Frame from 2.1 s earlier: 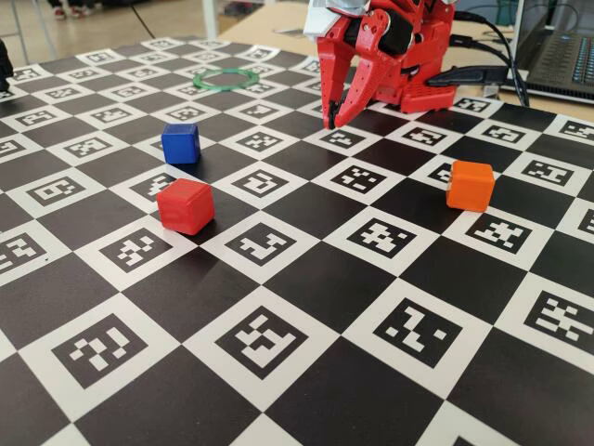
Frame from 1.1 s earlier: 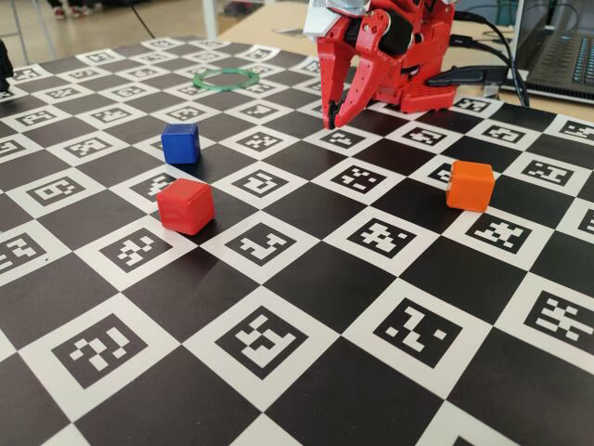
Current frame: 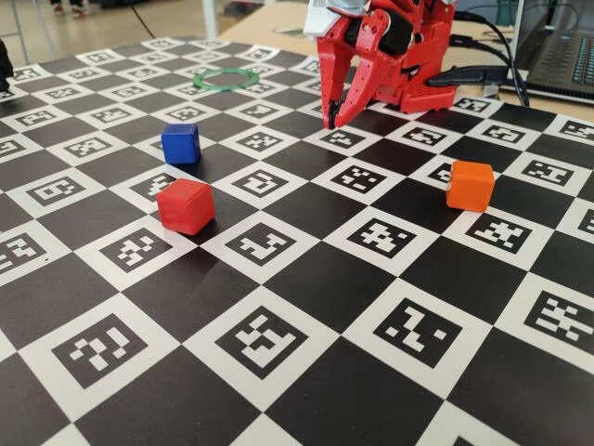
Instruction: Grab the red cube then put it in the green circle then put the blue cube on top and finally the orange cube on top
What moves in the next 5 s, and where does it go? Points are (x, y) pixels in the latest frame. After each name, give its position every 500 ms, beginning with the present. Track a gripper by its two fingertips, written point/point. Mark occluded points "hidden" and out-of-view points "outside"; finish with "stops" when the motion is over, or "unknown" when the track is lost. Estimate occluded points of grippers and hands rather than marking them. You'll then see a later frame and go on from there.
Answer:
red robot gripper: (338, 125)/(329, 128) (338, 125)/(329, 128) (339, 112)/(330, 115) (344, 58)/(335, 61) outside outside (122, 142)/(234, 119) (117, 170)/(227, 142) (111, 206)/(218, 171) (107, 235)/(211, 195) (112, 242)/(210, 198)

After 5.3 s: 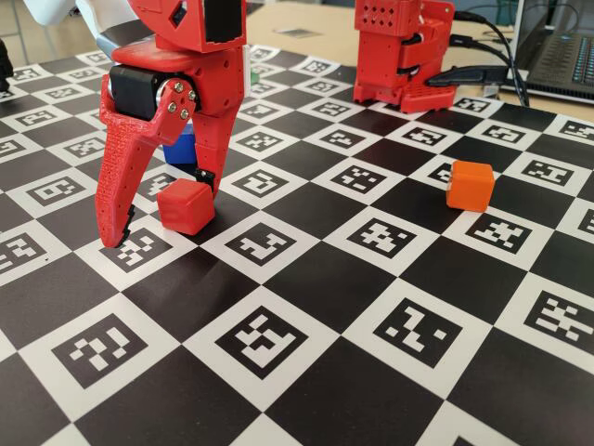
red cube: (186, 206) (186, 206) (186, 206) (186, 206) (192, 203) hidden hidden hidden hidden (225, 6) (227, 20)
red robot gripper: (115, 246)/(210, 200) (120, 248)/(207, 198) (122, 249)/(206, 197) (136, 246)/(207, 198) (166, 232)/(207, 197) outside outside outside outside outside outside

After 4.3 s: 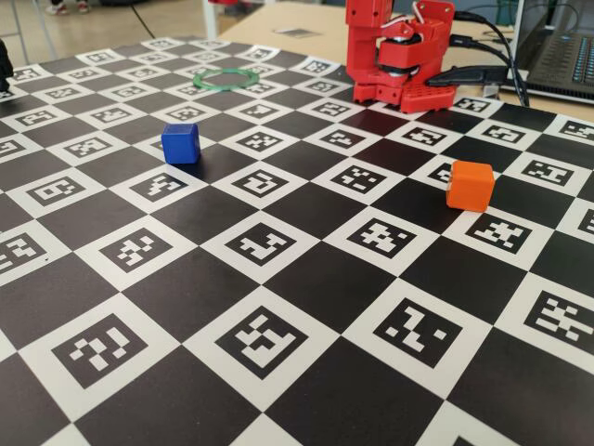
red cube: (225, 0) (226, 14) (227, 29) (225, 41) (225, 42) (228, 54) (227, 62) (226, 65) (226, 66) stops
red robot gripper: outside outside (211, 40)/(236, 28) (209, 52)/(233, 39) (210, 52)/(233, 40) (214, 65)/(236, 51) (212, 73)/(235, 59) (211, 76)/(234, 62) (211, 76)/(234, 63) stops

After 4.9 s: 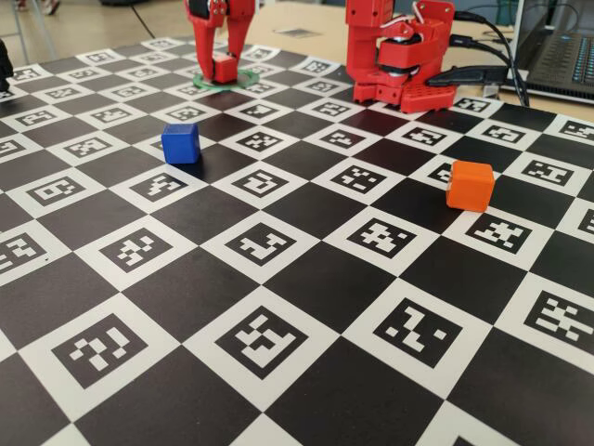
red robot gripper: (209, 80)/(232, 67) (209, 80)/(232, 67) (209, 80)/(232, 67) (201, 81)/(233, 67) (191, 81)/(234, 68) outside outside outside outside (119, 57)/(204, 50) (131, 126)/(209, 108)

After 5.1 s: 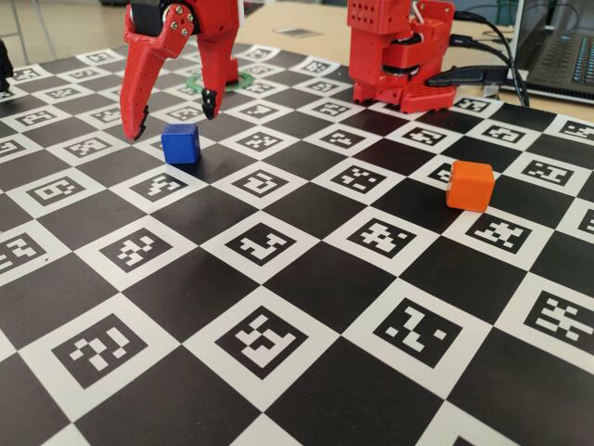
blue cube: (181, 144) (181, 144) (181, 144) (181, 144) (181, 144) (181, 144) (181, 144) (181, 144) (181, 144) (185, 142) (178, 91)
red robot gripper: (134, 139)/(211, 119) (134, 144)/(215, 124) (135, 148)/(219, 130) (134, 152)/(222, 136) (125, 153)/(218, 143) (111, 144)/(207, 142) (119, 145)/(205, 143) (133, 148)/(206, 145) (147, 151)/(206, 147) (160, 150)/(208, 146) (156, 99)/(199, 95)

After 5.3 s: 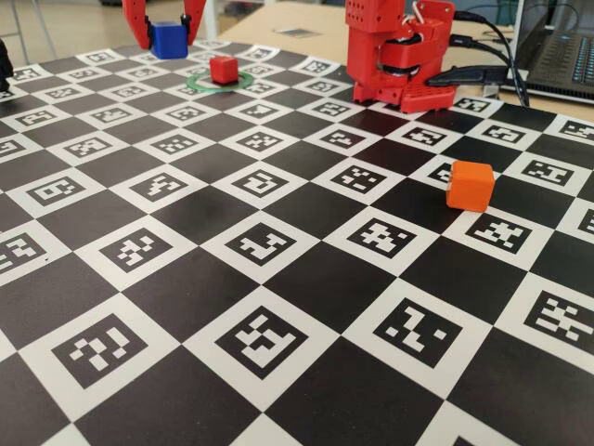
blue cube: (169, 41) (190, 12) (206, 3) (220, 5) (223, 19) (223, 31) (222, 34) (222, 40) (219, 41) (220, 42) (224, 46)
red robot gripper: (147, 49)/(189, 46) (171, 19)/(203, 11) (190, 8)/(216, 1) (207, 10)/(230, 3) (210, 26)/(234, 16) (211, 39)/(233, 27) (210, 42)/(231, 30) (209, 49)/(231, 38) (206, 49)/(228, 37) (207, 50)/(229, 38) (211, 53)/(233, 42)

